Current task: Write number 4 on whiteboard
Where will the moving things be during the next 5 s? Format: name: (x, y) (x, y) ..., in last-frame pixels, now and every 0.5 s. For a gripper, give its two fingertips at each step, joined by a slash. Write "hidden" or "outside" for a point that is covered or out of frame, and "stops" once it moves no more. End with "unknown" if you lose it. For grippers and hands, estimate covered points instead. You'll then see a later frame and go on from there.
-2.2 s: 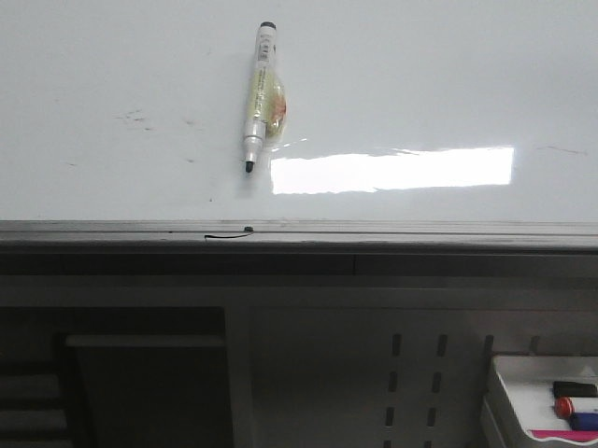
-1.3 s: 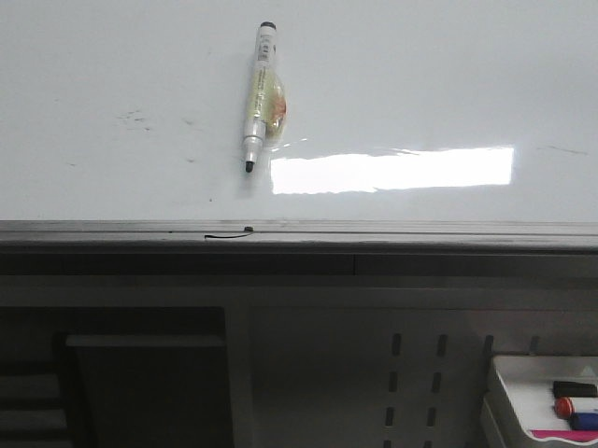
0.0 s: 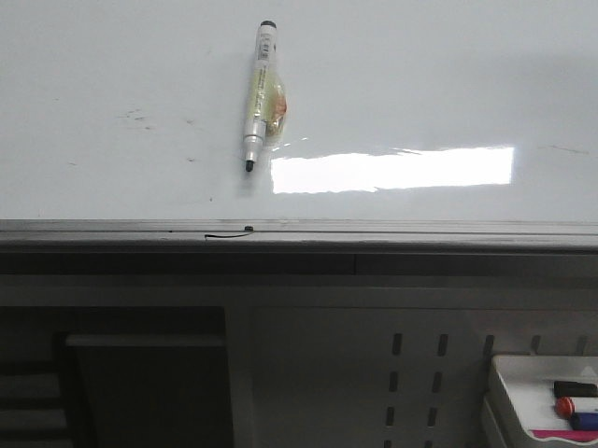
white marker with taped red magnet: (262, 97) (262, 97) (261, 97) (260, 97) (273, 88) (302, 74) (341, 77) (373, 73) (376, 56) (379, 47) (381, 49)
left gripper: outside (250, 67)/(194, 80) (259, 87)/(208, 98) (274, 119)/(231, 127) (282, 135)/(252, 133) (269, 140)/(252, 111) (257, 160)/(256, 99) (281, 161)/(285, 88) (284, 144)/(287, 67) (291, 135)/(292, 50) (306, 140)/(303, 39)
right gripper: outside outside outside outside outside outside outside (404, 52)/(420, 10) (354, 65)/(372, 22) (323, 75)/(343, 31) (323, 80)/(342, 34)

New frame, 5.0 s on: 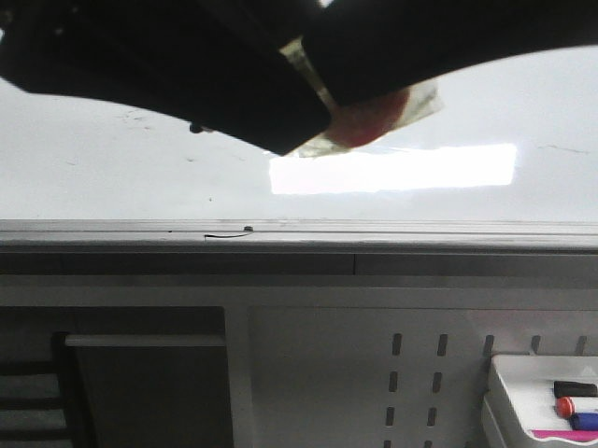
white marker with taped red magnet: (381, 49) (417, 85) (410, 89) (395, 46) (389, 19) (380, 2) (381, 9) (389, 26) (378, 50) (356, 79) (335, 108)
left gripper: (306, 140)/(303, 39) (222, 7)/(224, 0) outside outside outside outside outside outside outside outside outside
right gripper: (323, 80)/(342, 34) (376, 111)/(393, 72) (375, 103)/(392, 73) (367, 55)/(381, 34) (365, 39)/(378, 19) outside (361, 8)/(374, 5) (367, 28)/(382, 17) (356, 54)/(372, 40) (333, 85)/(349, 71) (311, 117)/(327, 101)

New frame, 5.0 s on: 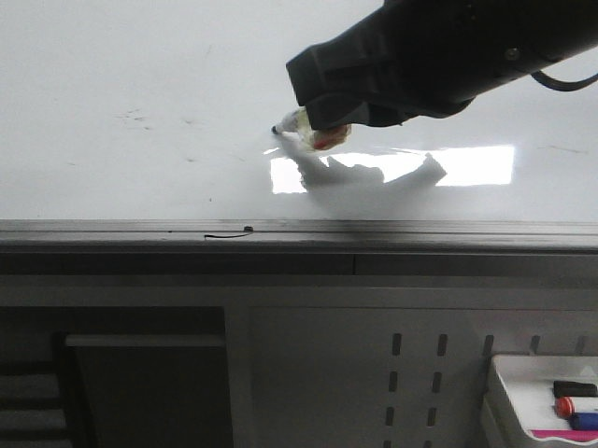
white marker with taped red magnet: (335, 108) (406, 88) (444, 58) (425, 28) (401, 52) (408, 60) (406, 77) (393, 135) (384, 65) (392, 24) (332, 2)
left gripper: outside outside outside outside outside outside outside outside outside (136, 39)/(163, 0) (222, 76)/(233, 11)
right gripper: (311, 117)/(327, 101) (386, 96)/(402, 80) (425, 64)/(440, 48) (404, 30)/(419, 16) (377, 56)/(393, 43) (385, 65)/(401, 50) (384, 83)/(400, 67) (367, 143)/(383, 124) (354, 80)/(369, 55) (364, 41)/(376, 6) (328, 0)/(344, 0)

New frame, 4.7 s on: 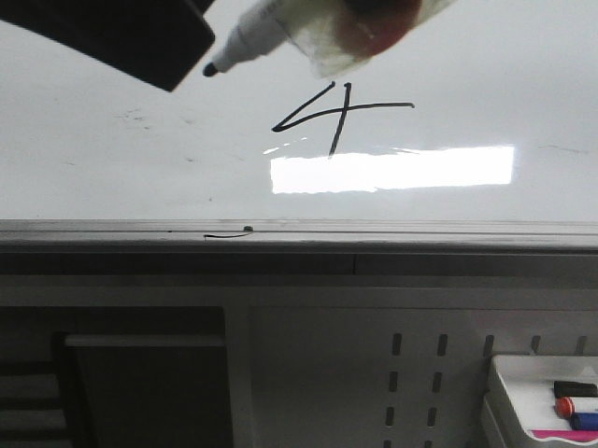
white marker with taped red magnet: (360, 3) (313, 1) (297, 6) (291, 13) (284, 20) (276, 28) (220, 41) (199, 55) (230, 73) (223, 76) (216, 78)
left gripper: (187, 73)/(207, 6) (245, 78)/(250, 15) (263, 79)/(257, 23) (261, 91)/(248, 30) (257, 105)/(238, 37) (250, 123)/(224, 45) (224, 109)/(192, 77) (219, 107)/(183, 105) (247, 124)/(212, 126) (241, 123)/(206, 126) (235, 121)/(200, 126)
right gripper: (349, 0)/(363, 0) (313, 0)/(332, 0) outside outside outside outside outside outside outside outside outside

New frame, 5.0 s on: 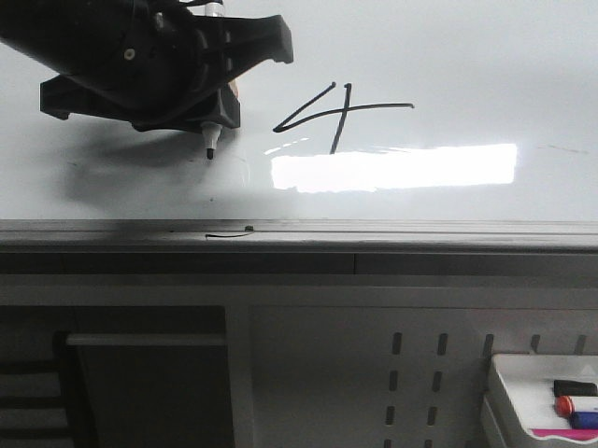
white marker with taped red magnet: (216, 78) (219, 82) (211, 85) (211, 88) stops
left gripper: (235, 121)/(200, 126) (241, 121)/(200, 127) (258, 113)/(194, 126) (254, 96)/(172, 113) (253, 48)/(154, 72) outside outside outside outside outside outside

